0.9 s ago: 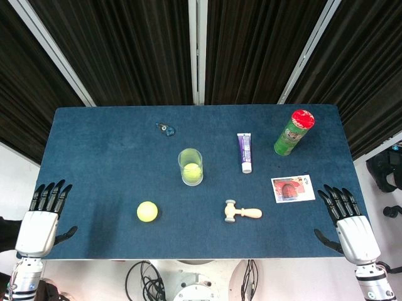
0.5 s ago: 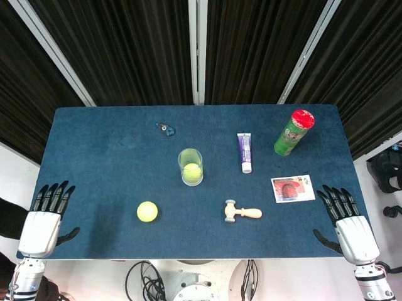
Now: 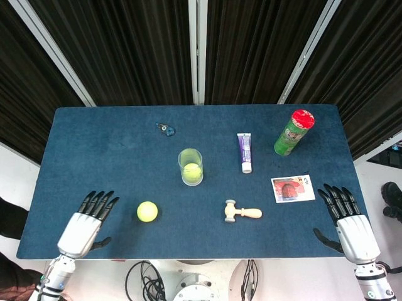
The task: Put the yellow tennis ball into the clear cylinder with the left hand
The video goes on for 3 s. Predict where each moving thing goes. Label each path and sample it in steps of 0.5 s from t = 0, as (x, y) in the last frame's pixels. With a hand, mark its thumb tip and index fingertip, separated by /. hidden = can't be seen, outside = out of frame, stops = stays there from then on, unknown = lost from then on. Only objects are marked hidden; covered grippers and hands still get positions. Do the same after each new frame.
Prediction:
yellow tennis ball: (147, 211) (147, 211) (147, 211) (147, 211) (159, 171) (182, 157) (191, 164)
left robot hand: (111, 238)/(119, 198) (143, 233)/(158, 197) (150, 226)/(163, 196) (151, 223)/(158, 203) (163, 181)/(171, 162) (187, 167)/(195, 149) (188, 168)/(202, 141)
right robot hand: (314, 229)/(318, 189) (317, 230)/(323, 190) (320, 229)/(327, 189) (319, 229)/(325, 189) (318, 229)/(325, 189) (323, 227)/(331, 187) (325, 227)/(334, 186)

